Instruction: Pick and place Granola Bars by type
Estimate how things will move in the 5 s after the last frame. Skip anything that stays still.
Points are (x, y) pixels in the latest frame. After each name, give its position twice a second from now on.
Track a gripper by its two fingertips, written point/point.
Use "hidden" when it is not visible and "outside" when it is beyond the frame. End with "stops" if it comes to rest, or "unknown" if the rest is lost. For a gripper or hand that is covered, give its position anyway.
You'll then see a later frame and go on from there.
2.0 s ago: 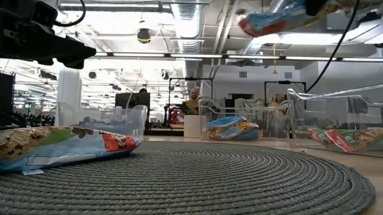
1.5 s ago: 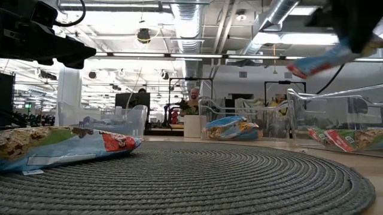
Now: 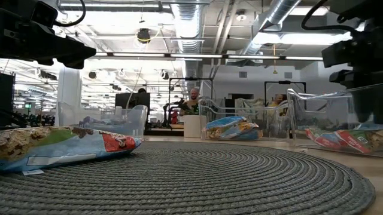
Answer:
blue granola bar with red end: (63, 148) (63, 148) (63, 148) (63, 148) (63, 148) (63, 148) (63, 148) (63, 145) (63, 143) (82, 103) (142, 22)
robot's right gripper: (378, 124)/(364, 123) (349, 97)/(333, 98) (309, 55)/(295, 61) (247, 46)/(234, 48) (177, 63)/(168, 58) (138, 97)/(120, 79) (86, 136)/(65, 112) (101, 152)/(84, 134) (102, 154)/(97, 150) (98, 130)/(97, 130) (171, 28)/(171, 28)

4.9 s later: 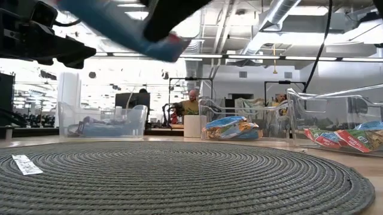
blue granola bar with red end: (121, 26) (226, 7) hidden (312, 7) (320, 18) (326, 37) (333, 65) (345, 100) (348, 118) (354, 123) (357, 125)
robot's right gripper: (150, 41)/(149, 41) (239, 5)/(239, 5) outside (322, 3)/(322, 4) (332, 21)/(332, 21) (336, 39)/(336, 39) (339, 65)/(339, 65) (356, 101)/(356, 101) (359, 118)/(359, 119) (365, 118)/(363, 119) (359, 107)/(349, 112)

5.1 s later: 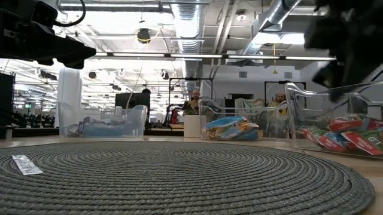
robot's right gripper: (346, 94)/(334, 102) outside/(344, 7) outside outside/(358, 20) (346, 33)/(324, 42) stops

